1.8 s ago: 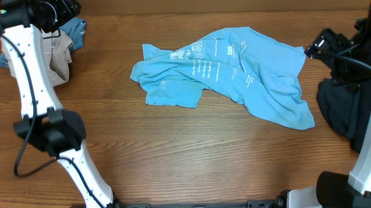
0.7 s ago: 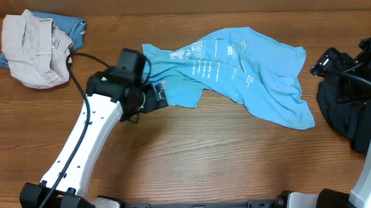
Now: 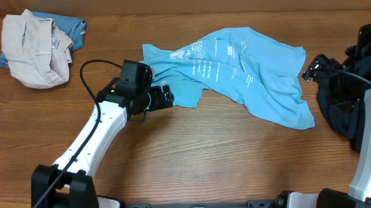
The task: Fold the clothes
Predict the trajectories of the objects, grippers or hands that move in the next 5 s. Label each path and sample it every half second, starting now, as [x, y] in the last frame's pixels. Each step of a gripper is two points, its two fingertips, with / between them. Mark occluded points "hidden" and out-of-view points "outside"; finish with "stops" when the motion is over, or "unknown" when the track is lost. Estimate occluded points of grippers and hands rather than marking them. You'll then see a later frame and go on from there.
light blue printed t-shirt: [233, 73] [233, 73] [233, 73] [233, 73] [233, 73] [233, 73] [233, 73] [233, 73] [232, 74] [226, 79] [221, 93]
robot's left gripper: [148, 103]/[172, 98] [144, 100]/[165, 96] [151, 97]/[159, 96] [150, 101]/[150, 101] [152, 102]/[152, 102] [153, 104]/[153, 104] [155, 104]/[155, 104] [156, 103]/[156, 103] [158, 109]/[158, 109] [151, 124]/[151, 124] [131, 148]/[132, 148]
robot's right gripper: [302, 76]/[329, 98] [301, 79]/[328, 100] [300, 82]/[328, 105] [318, 98]/[337, 127] [302, 118]/[313, 144] [303, 119]/[309, 138] [307, 117]/[312, 135] [303, 122]/[307, 135] [305, 130]/[305, 130] [301, 136]/[301, 136] [308, 143]/[308, 143]

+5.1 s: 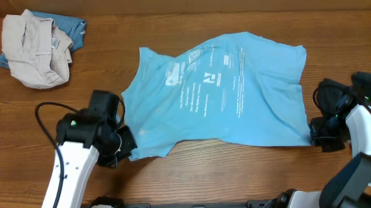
light blue printed t-shirt: [220, 96] [225, 110] [227, 109] [230, 107] [229, 105] [229, 102] stops
robot's left gripper: [129, 152]/[129, 152] [127, 161]/[128, 161] [140, 174]/[141, 174] [152, 140]/[152, 140] [142, 127]/[143, 127] [139, 112]/[140, 112] [131, 109]/[132, 109] [133, 110]/[134, 110] [127, 100]/[151, 92] [141, 66]/[166, 60] [159, 82]/[164, 80]
robot's right gripper: [312, 144]/[312, 144] [333, 158]/[333, 158] [339, 154]/[339, 154] [340, 131]/[340, 131] [336, 122]/[336, 122] [327, 102]/[327, 102] [321, 107]/[321, 107] [323, 97]/[323, 98] [324, 66]/[335, 92] [313, 42]/[331, 64] [302, 56]/[311, 66]

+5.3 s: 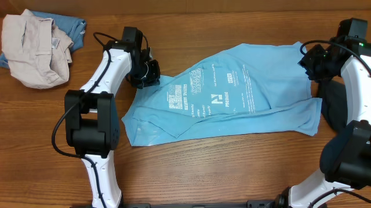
light blue printed t-shirt: [228, 99] [228, 99] [208, 98] [188, 96] stops
robot's left gripper: [158, 83]/[159, 82] [156, 91]/[156, 91] [121, 91]/[123, 90] [105, 80]/[117, 71] [113, 62]/[128, 53] [115, 77]/[127, 70] [120, 78]/[120, 78] [113, 71]/[113, 71] [95, 88]/[121, 76] [119, 60]/[127, 57] [125, 78]/[137, 76]
robot's right gripper: [298, 64]/[305, 72] [291, 64]/[298, 72] [276, 60]/[285, 67] [271, 47]/[282, 57] [269, 55]/[282, 65] [252, 61]/[267, 70] [247, 63]/[262, 72] stops

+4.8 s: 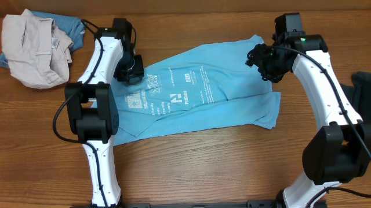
robot's left gripper: [129, 80]/[141, 77] [119, 79]/[131, 77] [125, 81]/[125, 81] [119, 60]/[119, 60] [105, 65]/[133, 58] [108, 66]/[135, 58] [108, 67]/[136, 60] [109, 67]/[137, 60] [110, 67]/[137, 59] [110, 68]/[137, 60] [109, 75]/[136, 67]
robot's right gripper: [246, 64]/[261, 74] [246, 64]/[261, 75] [247, 66]/[262, 76] [248, 66]/[263, 76] [249, 49]/[263, 59] [257, 25]/[267, 36] [252, 34]/[260, 46] [255, 39]/[260, 46] [260, 45]/[260, 45] [266, 49]/[266, 49] [281, 72]/[281, 72]

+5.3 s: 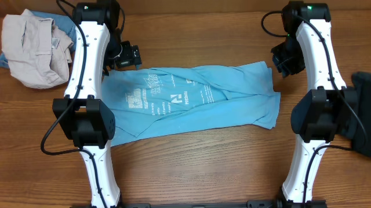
robot's left gripper: [109, 75]/[136, 68] [116, 65]/[142, 57] [113, 66]/[139, 58] [60, 92]/[78, 71] [61, 93]/[79, 71] [64, 91]/[83, 71] [64, 91]/[83, 71] [64, 91]/[84, 71] [69, 90]/[87, 70] [128, 62]/[143, 52] [136, 78]/[149, 67]
robot's right gripper: [281, 73]/[285, 77] [258, 64]/[271, 73] [198, 56]/[222, 62] [181, 71]/[205, 72] [175, 69]/[197, 68] [178, 79]/[197, 78] [181, 77]/[188, 77] [189, 88]/[189, 88] [201, 97]/[202, 97] [198, 98]/[198, 98] [200, 94]/[201, 94]

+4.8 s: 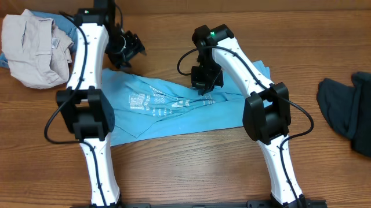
robot's left gripper: [132, 66]/[146, 54] [133, 81]/[146, 69] [132, 79]/[143, 70] [139, 79]/[140, 78] [137, 67]/[137, 66] [132, 64]/[132, 64] [119, 104]/[124, 102] [80, 96]/[108, 83] [80, 96]/[109, 82] stops
robot's right gripper: [201, 95]/[201, 95] [200, 94]/[200, 94] [200, 94]/[200, 94] [200, 93]/[200, 93] [199, 92]/[200, 92] [203, 91]/[203, 91] [203, 93]/[203, 93] [191, 84]/[200, 86] [159, 74]/[176, 79] [163, 79]/[177, 84] [156, 88]/[166, 92]

